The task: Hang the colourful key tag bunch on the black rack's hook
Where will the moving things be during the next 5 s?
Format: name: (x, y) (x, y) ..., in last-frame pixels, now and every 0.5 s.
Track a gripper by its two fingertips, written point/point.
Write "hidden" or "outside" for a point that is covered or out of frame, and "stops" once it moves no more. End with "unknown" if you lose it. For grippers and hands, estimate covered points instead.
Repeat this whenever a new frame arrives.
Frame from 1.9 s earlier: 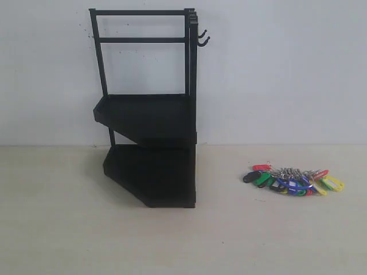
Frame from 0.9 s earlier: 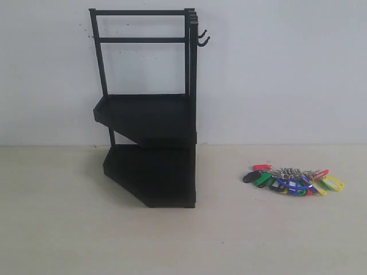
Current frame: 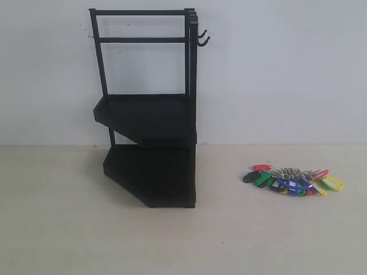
robot's right gripper: outside outside outside (326, 148)/(327, 148) (321, 202)/(321, 199) (311, 206)/(311, 187) (293, 193)/(295, 176) (297, 200)/(299, 182) (298, 196)/(299, 178) (296, 194)/(298, 177) (295, 193)/(296, 176)

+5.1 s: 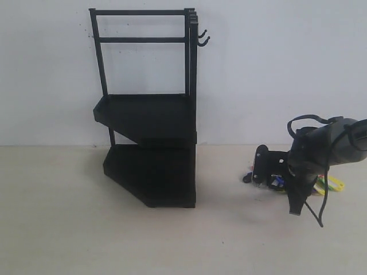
colourful key tag bunch: (293, 180) (286, 185) (279, 190) (279, 190) (279, 190) (279, 190) (288, 181) (299, 153) (293, 134) (294, 111) (286, 103)
robot's right gripper: (294, 192)/(295, 176) (289, 154)/(290, 154) (284, 153)/(284, 153) (268, 185)/(277, 170) (270, 210)/(275, 197) (268, 210)/(273, 197) (271, 202)/(272, 200) (304, 119)/(306, 119) (298, 100)/(299, 102) (298, 78)/(300, 79) (310, 69)/(312, 69)

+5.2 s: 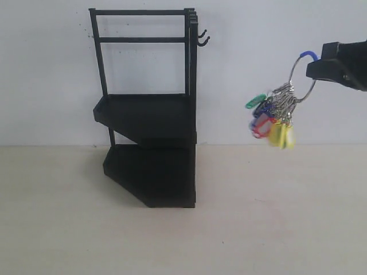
colourful key tag bunch: (280, 104) (280, 103) (274, 100) (269, 96) (245, 92) (221, 87) (213, 85) (209, 89) (210, 93) (206, 89) (198, 85)
robot's right gripper: (309, 68)/(311, 69) (305, 67)/(307, 68) (301, 64)/(303, 65) (276, 63)/(279, 62) (247, 34)/(250, 33) (216, 53)/(218, 52) (208, 56)/(211, 55) (205, 56)/(208, 56) (204, 55)/(221, 50) (219, 30)/(219, 30) (255, 22)/(255, 22)

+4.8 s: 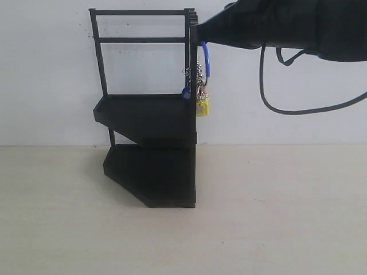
colourful key tag bunch: (197, 83) (199, 88) (200, 91) stops
robot's right gripper: (216, 26)/(217, 26) outside outside stops

